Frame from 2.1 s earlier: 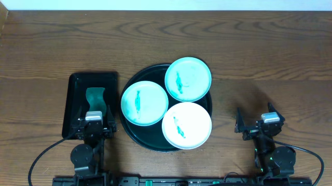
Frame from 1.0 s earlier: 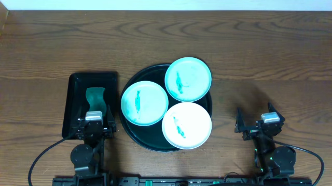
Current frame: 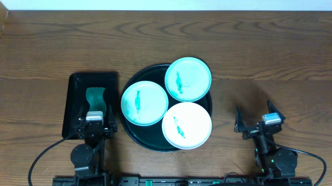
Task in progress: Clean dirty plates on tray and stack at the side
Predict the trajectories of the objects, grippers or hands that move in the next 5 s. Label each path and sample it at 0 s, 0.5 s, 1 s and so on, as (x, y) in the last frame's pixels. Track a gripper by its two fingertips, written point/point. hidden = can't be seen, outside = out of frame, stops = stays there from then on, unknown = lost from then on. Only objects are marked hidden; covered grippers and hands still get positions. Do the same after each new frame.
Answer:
robot's left gripper: (83, 106)/(108, 106) (87, 94)/(112, 97) (85, 83)/(109, 87) (88, 80)/(114, 83) (87, 76)/(113, 79) (73, 79)/(102, 78) (77, 82)/(104, 79) (81, 84)/(107, 81) (82, 84)/(107, 81) (80, 97)/(99, 93) (95, 100)/(98, 99)
robot's right gripper: (237, 107)/(266, 101) (236, 102)/(265, 95) (234, 82)/(262, 75) (216, 73)/(237, 64) (178, 77)/(199, 74) (161, 88)/(173, 86) (160, 99)/(167, 98) (164, 99)/(168, 98) stops

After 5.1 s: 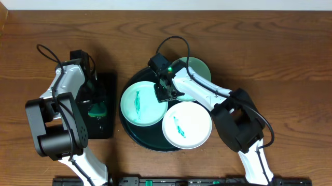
green sponge: (96, 103) (104, 100) (118, 94) (131, 98) (144, 103) (139, 104) (138, 105) (142, 107) (142, 106) (132, 100) (137, 104)
robot's left gripper: (96, 100)/(97, 99) (93, 90)/(94, 90) (119, 88)/(120, 88) (135, 99)/(136, 99) (149, 101)/(150, 101) (132, 102)/(133, 101) (137, 104)/(138, 104) (136, 104)/(137, 104) (148, 106)/(149, 106) (125, 96)/(126, 96) (146, 105)/(147, 105)

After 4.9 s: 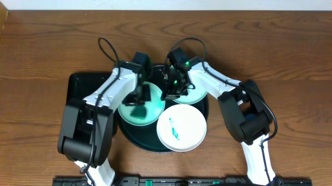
green sponge: (139, 106) (131, 95) (115, 89) (87, 89) (82, 89) stops
mint green plate: (142, 103) (141, 103) (141, 101) (140, 98) (144, 87) (144, 90) (143, 96) (182, 90) (247, 76) (249, 89) (245, 94)
robot's left gripper: (141, 104)/(142, 104) (139, 96)/(140, 96) (112, 79)/(113, 79) (77, 82)/(78, 82) stops
robot's right gripper: (163, 99)/(163, 99) (163, 99)/(163, 99) (163, 99)/(163, 99) (161, 89)/(161, 89) (164, 79)/(164, 79) (162, 73)/(162, 73) (159, 82)/(159, 82) (190, 66)/(190, 66) (286, 76)/(286, 76) (269, 100)/(269, 100) (261, 100)/(267, 104)

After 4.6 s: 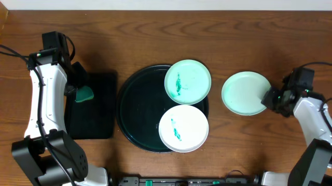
white plate: (184, 129) (184, 129) (184, 129) (184, 129) (184, 129) (184, 129) (184, 129) (184, 129) (186, 127) (190, 126) (190, 126)
round black tray: (162, 108) (162, 108) (162, 108) (162, 108) (162, 108) (162, 108) (162, 108) (162, 108) (165, 107) (170, 103) (170, 103)
robot's right gripper: (267, 102)/(267, 102) (259, 93)/(266, 96) (219, 90)/(225, 90) (202, 99)/(205, 99) (203, 99)/(209, 99) (205, 98)/(212, 97) (206, 99)/(208, 99) (206, 99)/(206, 99) (214, 97)/(214, 97) (219, 97)/(225, 98) (214, 106)/(220, 107)

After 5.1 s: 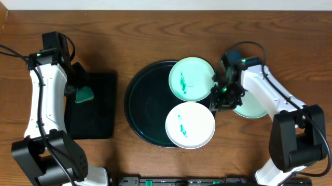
green sponge: (82, 89) (82, 90) (83, 90) (88, 89) (113, 90) (139, 105) (150, 110) (151, 110) (146, 110) (151, 109) (156, 106)
white plate: (190, 126) (190, 126) (170, 118) (154, 113) stops
robot's left gripper: (77, 84)/(79, 83) (77, 84)/(79, 84) (78, 85)/(79, 84) (80, 84)/(81, 84) (110, 82)/(111, 82) (142, 106)/(143, 106) (147, 107)/(149, 107) (156, 107)/(157, 107) (140, 108)/(141, 108) (153, 115)/(154, 115) (157, 102)/(158, 102)
robot's right gripper: (211, 110)/(218, 110) (207, 116)/(211, 115) (201, 114)/(201, 114) (176, 104)/(176, 104) stops

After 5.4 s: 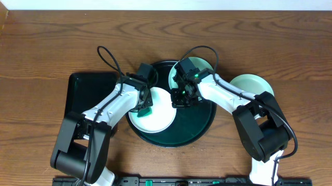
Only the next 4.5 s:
green sponge: (144, 106) (151, 112) (158, 108) (142, 104) (126, 101) (100, 97) (91, 96) stops
robot's left gripper: (137, 103)/(139, 103) (152, 110)/(153, 110) (159, 104)/(160, 104) (137, 102)/(138, 102) (124, 91)/(126, 91) (89, 88)/(91, 88) (85, 89)/(87, 88) stops
robot's right gripper: (175, 106)/(175, 106) (175, 106)/(175, 106) (175, 106)/(175, 106) (174, 106)/(174, 106) (174, 106)/(178, 106) (174, 106)/(174, 106) (181, 87)/(181, 87) (179, 97)/(182, 96) (175, 107)/(179, 107) (173, 107)/(179, 107)

